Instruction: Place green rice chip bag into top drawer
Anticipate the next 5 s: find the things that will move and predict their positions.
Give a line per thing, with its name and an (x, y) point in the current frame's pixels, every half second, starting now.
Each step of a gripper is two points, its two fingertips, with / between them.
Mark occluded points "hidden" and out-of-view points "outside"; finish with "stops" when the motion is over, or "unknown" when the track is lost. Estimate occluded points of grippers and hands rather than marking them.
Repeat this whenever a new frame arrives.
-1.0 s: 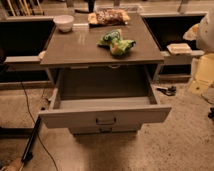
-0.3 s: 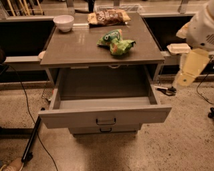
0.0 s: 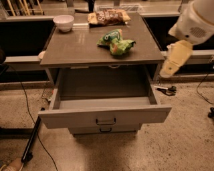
robot gripper with yellow fingers: (163, 75)/(169, 33) (150, 66)/(164, 32) (148, 64)/(163, 31) (140, 56)/(157, 26) (130, 45)/(148, 18) (119, 40)/(139, 16) (111, 43)/(131, 19) (105, 47)/(124, 23) (104, 50)/(121, 26) (104, 53)/(118, 31) (108, 51)/(117, 37)

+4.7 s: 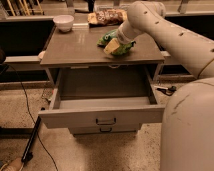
green rice chip bag: (116, 42) (117, 41) (118, 41) (121, 40) (125, 39) (123, 43) (121, 53) (118, 65) (114, 77) (110, 88) (110, 89)
robot gripper with yellow fingers: (105, 53)/(118, 34) (109, 50)/(116, 39) (114, 47)/(119, 39) (120, 44)/(124, 38) (125, 43)/(128, 37) (123, 48)/(126, 41) (121, 59)/(125, 50) (119, 71)/(123, 62) (115, 84)/(119, 75) (112, 93)/(116, 85) (111, 94)/(115, 87)

